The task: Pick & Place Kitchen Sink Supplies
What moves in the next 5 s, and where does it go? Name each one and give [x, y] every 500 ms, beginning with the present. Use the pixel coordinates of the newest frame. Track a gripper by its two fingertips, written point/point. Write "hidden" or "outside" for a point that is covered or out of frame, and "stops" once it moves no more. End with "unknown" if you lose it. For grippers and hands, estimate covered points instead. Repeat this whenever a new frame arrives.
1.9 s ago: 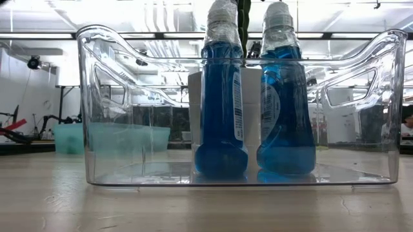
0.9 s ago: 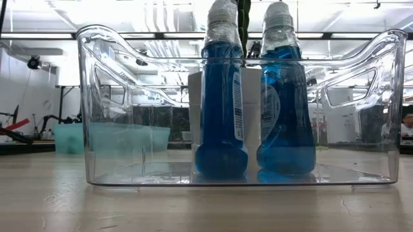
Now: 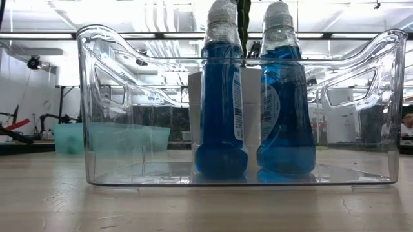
blue dish soap bottle: hidden hidden hidden hidden [2, 74] [42, 51] [108, 13] [130, 31] [149, 53] [156, 90] [157, 102]
clear plastic bin: [241, 113] [241, 113] [241, 113] [241, 113] [241, 113] [246, 113] [254, 113] [253, 113] [250, 113] [245, 113] [245, 113]
robot's left gripper: outside outside outside outside outside outside outside outside [135, 14]/[149, 4] [145, 47]/[159, 39] [146, 52]/[164, 42]

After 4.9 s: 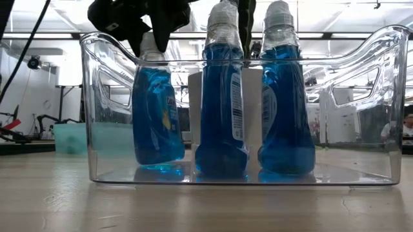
robot's left gripper: [147, 53]/[163, 44] [152, 45]/[178, 29] [137, 15]/outside outside outside outside outside outside outside outside outside

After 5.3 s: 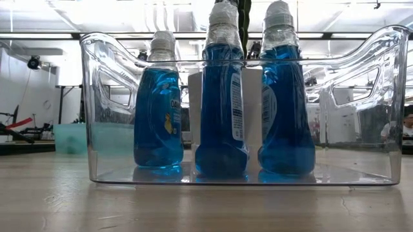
blue dish soap bottle: hidden hidden [26, 14] [63, 12] [100, 11] [128, 24] [141, 58] [151, 83] [150, 95] stops
robot's left gripper: outside outside outside outside outside outside outside [136, 25]/[147, 8] [151, 26]/[165, 5] outside outside

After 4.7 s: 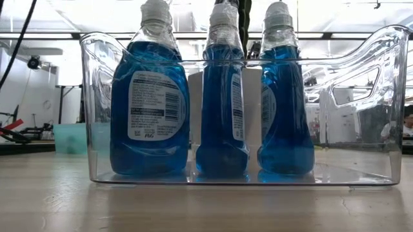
robot's left gripper: outside outside outside [112, 32]/[112, 31] [113, 23]/[113, 23] [105, 33]/[105, 32] [100, 31]/[100, 31] [101, 53]/[101, 53] [103, 52]/[103, 52] [101, 30]/[101, 29] [103, 44]/[103, 43]
robot's right gripper: outside outside outside [302, 9]/[303, 9] [313, 11]/[313, 11] [329, 19]/[329, 19] [332, 37]/[332, 38] [326, 60]/[326, 60] [322, 56]/[322, 56] [312, 17]/[312, 17] [286, 5]/[286, 5]

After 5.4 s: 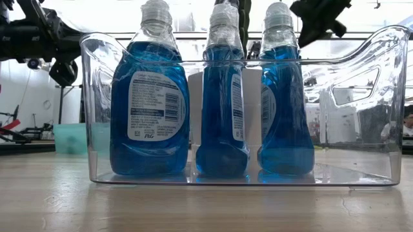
green dish brush: [307, 147] [307, 147] [307, 147] [307, 147] [307, 147] [308, 144] [300, 136] hidden hidden hidden hidden
robot's left gripper: [103, 43]/[103, 43] [102, 38]/[102, 37] [102, 38]/[102, 37] [103, 38]/[102, 38] [103, 39]/[103, 38] [103, 39]/[103, 38] [103, 39]/[103, 38] [103, 39]/[103, 39] [103, 40]/[103, 39] [103, 41]/[103, 40] [103, 41]/[101, 25]
robot's right gripper: [296, 48]/[297, 48] [290, 89]/[292, 91] [298, 120]/[299, 121] [302, 137]/[301, 136] [299, 145]/[298, 145] [299, 146]/[299, 146] [292, 132]/[293, 132] [272, 82]/[272, 82] [244, 38]/[245, 39] outside outside

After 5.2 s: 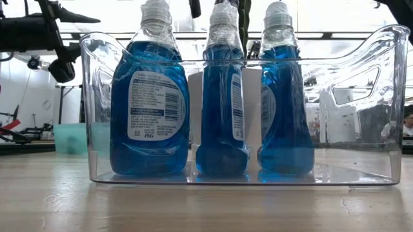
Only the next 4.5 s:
green dish brush: hidden hidden hidden hidden hidden hidden hidden [104, 36] [84, 59] [83, 72]
robot's left gripper: [105, 44]/[103, 26] [116, 31]/[116, 13] [125, 13]/outside [136, 10]/outside outside outside [122, 3]/[122, 1] [93, 46]/[93, 44] [65, 71]/[66, 70] [59, 87]/[59, 87]

